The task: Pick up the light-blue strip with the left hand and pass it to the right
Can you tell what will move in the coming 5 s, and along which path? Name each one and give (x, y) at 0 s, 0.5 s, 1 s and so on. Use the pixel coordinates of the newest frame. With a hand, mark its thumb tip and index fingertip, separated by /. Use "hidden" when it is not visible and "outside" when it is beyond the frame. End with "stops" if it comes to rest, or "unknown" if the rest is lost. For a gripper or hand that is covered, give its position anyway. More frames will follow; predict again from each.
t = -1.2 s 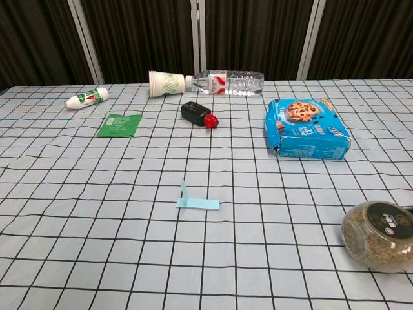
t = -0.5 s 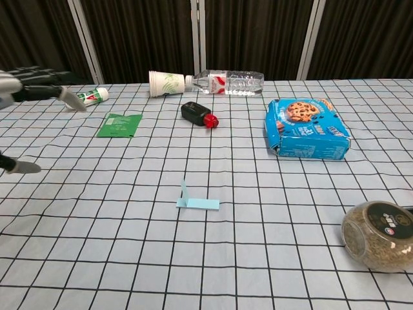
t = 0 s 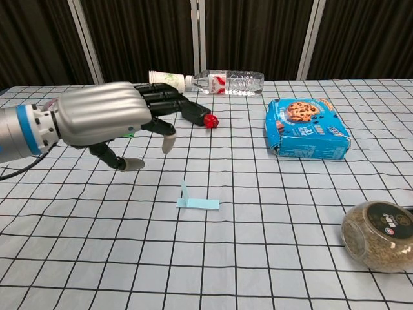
light-blue paper strip: (185, 195) (185, 195) (187, 195) (188, 195) (186, 195) (186, 175) (195, 138) (234, 67) (264, 58) (273, 53) (273, 49)
blue and pink sticky note pad: (198, 204) (198, 204) (198, 204) (198, 204) (198, 204) (193, 188) (196, 157) (238, 96) (268, 88) (272, 84) (271, 78)
left robot hand: (144, 164)/(165, 153) (160, 186)/(177, 177) (164, 191)/(176, 184) (172, 187)/(190, 179) (174, 191)/(187, 185) (181, 167)/(186, 164) (194, 126)/(196, 126) (230, 53)/(231, 53) (262, 44)/(263, 42) (271, 39)/(272, 38) (270, 34)/(271, 34)
right robot hand: outside outside outside outside outside outside outside (393, 116)/(361, 74) (307, 126)/(289, 91) (277, 109)/(274, 86) (273, 101)/(274, 83)

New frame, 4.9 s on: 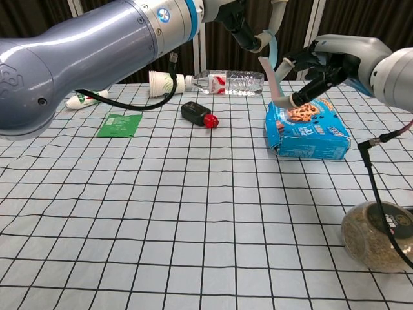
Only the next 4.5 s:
light-blue paper strip: (273, 50) (272, 47) (274, 45) (274, 46) (273, 49) (273, 43) (255, 24) (178, 81) (172, 161) (172, 161)
blue and pink sticky note pad: (272, 79) (270, 76) (275, 74) (276, 76) (278, 78) (288, 81) (311, 100) (318, 134) (287, 179) (287, 179)
left robot hand: (270, 35)/(271, 34) (270, 32)/(271, 31) (271, 30)/(272, 30) (271, 32)/(272, 31) (270, 36)/(271, 34) (267, 25)/(268, 24) (244, 7)/(246, 5) (149, 59)/(155, 43) (77, 103)/(105, 24) outside
right robot hand: (273, 102)/(274, 83) (273, 99)/(274, 83) (275, 95)/(277, 81) (277, 93)/(279, 80) (277, 91)/(280, 78) (287, 96)/(289, 82) (310, 109)/(311, 97) (330, 135)/(324, 111) (350, 161)/(327, 90) outside

